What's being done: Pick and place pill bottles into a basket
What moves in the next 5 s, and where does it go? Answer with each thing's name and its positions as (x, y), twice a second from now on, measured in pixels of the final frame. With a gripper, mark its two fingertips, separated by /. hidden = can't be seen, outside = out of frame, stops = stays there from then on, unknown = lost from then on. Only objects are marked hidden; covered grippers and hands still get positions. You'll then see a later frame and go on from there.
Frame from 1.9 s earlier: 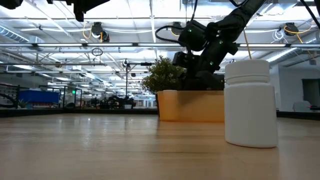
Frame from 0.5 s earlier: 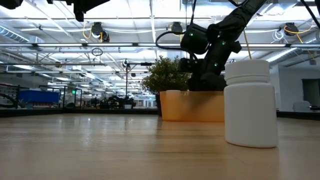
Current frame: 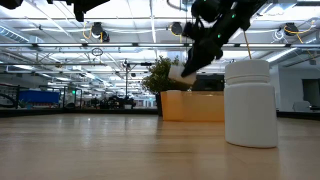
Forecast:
white pill bottle: (182, 75) (161, 26) (147, 14) (142, 23) (141, 25) (141, 27) (143, 36) (153, 46) (188, 66) (213, 84) hidden
robot's left gripper: outside outside (121, 6)/outside (138, 17)/(138, 5) (139, 22)/(139, 12) (138, 26)/(139, 16) (137, 31)/(138, 22) (150, 45)/(153, 37) (191, 54)/(196, 48) (209, 82)/(215, 78) (207, 96)/(213, 94)
robot's right gripper: (182, 76)/(181, 75) (160, 27)/(160, 31) (144, 11)/(144, 17) (139, 24)/(140, 30) (139, 24)/(141, 31) (139, 23)/(141, 29) (139, 21)/(141, 30) (164, 11)/(163, 18) (215, 8)/(212, 16) (222, 13)/(218, 20) (222, 14)/(219, 22)

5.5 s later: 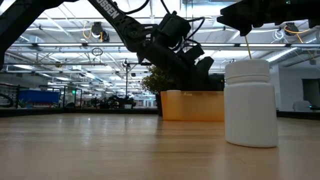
white pill bottle: (250, 103) (250, 103) (250, 103) (250, 103) (250, 103) (250, 103) (250, 103) (242, 103) (225, 73) (218, 33) (218, 13)
robot's left gripper: (208, 95)/(217, 94) (207, 69)/(220, 64) (205, 35)/(220, 19) outside outside outside outside outside outside (199, 9)/outside (211, 9)/outside
robot's right gripper: (221, 14)/(218, 21) (228, 12)/(222, 20) (286, 19)/(264, 33) outside/(276, 61) (306, 73)/(240, 87) (277, 120)/(226, 121) (276, 150)/(220, 142) (243, 136)/(220, 134) (217, 91)/(203, 95) (211, 28)/(204, 38) (214, 21)/(207, 32)

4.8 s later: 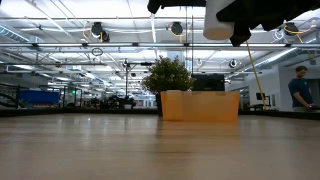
white pill bottle: (219, 15) (218, 12) (217, 10) (217, 10) (214, 9) (202, 29) (193, 56) (189, 74) (186, 88) (186, 100) hidden
robot's left gripper: (206, 4)/outside (217, 8)/outside (218, 7)/outside (220, 8)/outside outside (207, 23)/(215, 19) (195, 50)/(202, 47) (187, 70)/(193, 67) (189, 87)/(195, 85) (190, 93)/(197, 90) (194, 84)/(203, 79)
robot's right gripper: (215, 24)/(207, 34) (214, 17)/(206, 29) (213, 15)/(205, 28) (214, 12)/(206, 25) (215, 20)/(204, 38) (244, 55)/(233, 64) (263, 32)/(251, 44) (268, 42)/(257, 51) (261, 46)/(254, 54) (262, 47)/(254, 55) (267, 47)/(256, 54)

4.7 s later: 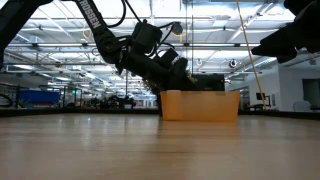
white pill bottle: hidden hidden hidden hidden hidden hidden hidden hidden hidden (260, 56) (247, 37)
robot's left gripper: (190, 93)/(198, 90) (198, 67)/(206, 60) (207, 32)/(213, 18) (208, 30)/(214, 15) (208, 29)/(214, 15) (208, 29)/(214, 15) (208, 29)/(214, 15) (208, 29)/(214, 15) (210, 31)/(217, 14) (212, 21)/(221, 1) (228, 30)/outside
robot's right gripper: (262, 47)/(254, 55) (284, 40)/(268, 48) outside outside outside outside outside outside (297, 134)/(274, 133) (244, 55)/(231, 68) (231, 49)/(220, 60)

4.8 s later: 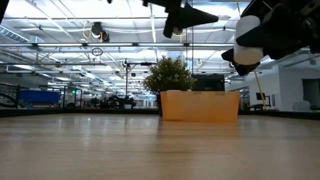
white pill bottle: (249, 40) (246, 32) (243, 24) (242, 23) (247, 38) (242, 43) (235, 51) (216, 60) (216, 72) (221, 86) (223, 92)
robot's left gripper: (218, 19)/outside (229, 25)/outside (226, 24)/outside (228, 33)/(250, 6) (234, 43)/(251, 25) (237, 40)/(249, 28) (232, 47)/(244, 38) (212, 52)/(222, 48) (215, 60)/(224, 56) (222, 79)/(232, 74) (221, 85)/(232, 81)
robot's right gripper: (235, 48)/(224, 60) (226, 42)/(215, 54) (227, 18)/(214, 34) (229, 22)/(216, 39) (230, 41)/(219, 56) (228, 46)/(218, 59) (243, 73)/(230, 86) (253, 101)/(243, 110) (259, 122)/(255, 128) (260, 117)/(255, 123) (259, 116)/(255, 122)

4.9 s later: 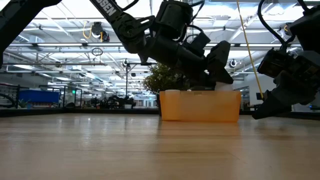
white pill bottle: (173, 105) (173, 105) (173, 105) (173, 105) (173, 105) (173, 105) (173, 105) (174, 105) (178, 105) (182, 105) (182, 105)
orange plastic basket: (200, 106) (200, 106) (200, 106) (200, 106) (200, 106) (200, 106) (200, 106) (201, 106) (205, 107) (208, 107) (208, 107)
robot's left gripper: (222, 84)/(232, 80) (224, 83)/(232, 80) (226, 88)/(233, 83) (227, 30)/(228, 29) (161, 21)/(161, 21) (111, 32)/(110, 30) (106, 39)/(105, 37) stops
robot's right gripper: (259, 116)/(255, 122) (257, 112)/(253, 118) (256, 109)/(251, 115) (246, 85)/(241, 95) (230, 61)/(226, 69) (225, 57)/(226, 63) (215, 76)/(223, 85) (226, 95)/(231, 99) (222, 105)/(228, 107) (222, 106)/(227, 108) (229, 114)/(230, 115)

